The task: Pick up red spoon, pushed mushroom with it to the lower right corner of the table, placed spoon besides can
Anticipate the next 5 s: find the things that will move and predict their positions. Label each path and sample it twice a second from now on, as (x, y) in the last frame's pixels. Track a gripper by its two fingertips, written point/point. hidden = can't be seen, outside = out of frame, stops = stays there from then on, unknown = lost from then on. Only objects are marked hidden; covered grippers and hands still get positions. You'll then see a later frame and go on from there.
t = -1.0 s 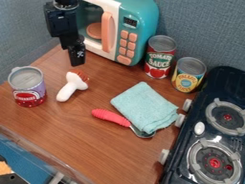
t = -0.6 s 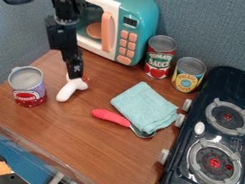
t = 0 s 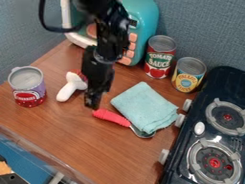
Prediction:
red-handled spoon: (124, 123) (124, 123) (122, 128) (121, 128) (120, 129) (97, 101) (74, 56) (53, 40) (47, 55) (51, 71) (66, 84)
toy mushroom: (73, 85) (73, 85) (73, 85) (73, 85) (73, 85) (73, 85) (73, 85) (73, 85) (73, 85) (75, 89) (85, 109)
black robot gripper: (92, 109)/(105, 91) (90, 124)/(108, 106) (95, 132)/(111, 113) (100, 129)/(108, 118) (100, 126)/(105, 121) (74, 102)/(78, 95) (52, 57)/(56, 50) (35, 41)/(38, 35) (31, 54)/(36, 49) (35, 70)/(40, 64) (47, 81)/(53, 74)

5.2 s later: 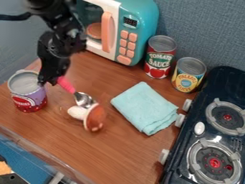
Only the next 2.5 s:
red-handled spoon: (72, 89) (79, 113) (83, 113) (82, 91) (80, 80) (78, 76)
toy mushroom: (88, 116) (92, 143) (100, 152) (107, 153) (108, 153) (109, 153)
black robot gripper: (51, 85)/(59, 78) (57, 105)/(68, 97) (61, 104)/(71, 97) (62, 85)/(71, 78) (62, 79)/(69, 71) (62, 78)/(68, 70)

